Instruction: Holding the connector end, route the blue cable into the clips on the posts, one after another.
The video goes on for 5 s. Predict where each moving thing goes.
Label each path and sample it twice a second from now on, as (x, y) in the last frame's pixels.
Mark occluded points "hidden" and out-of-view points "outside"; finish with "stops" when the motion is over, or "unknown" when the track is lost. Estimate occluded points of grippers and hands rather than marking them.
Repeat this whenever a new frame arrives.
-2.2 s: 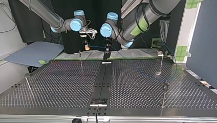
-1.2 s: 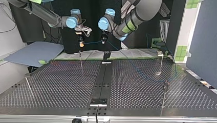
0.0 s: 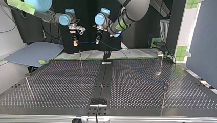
robot's left gripper: (97, 43) (95, 43) (92, 45) (90, 49) (88, 52) (87, 53) (85, 54) (84, 54) (85, 54) stops
robot's right gripper: (76, 43) (75, 43) (74, 44) (68, 44) (69, 45) (67, 46) (65, 48) (65, 48) (66, 48) (67, 49) (67, 51)

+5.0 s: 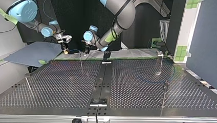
robot's left gripper: (85, 55) (85, 57) (88, 59) (88, 60) (90, 62) (89, 61) (89, 58) (86, 55) (87, 50) (84, 49) (82, 49)
robot's right gripper: (67, 51) (67, 54) (66, 57) (65, 58) stops

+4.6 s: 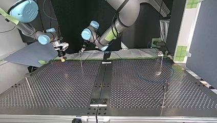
robot's left gripper: (83, 50) (82, 49) (81, 50) (83, 49) (84, 49) (83, 50) (84, 54) (86, 53) (89, 51) (91, 49) (94, 48)

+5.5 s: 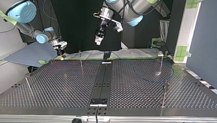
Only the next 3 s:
robot's left gripper: (98, 43) (102, 36) stops

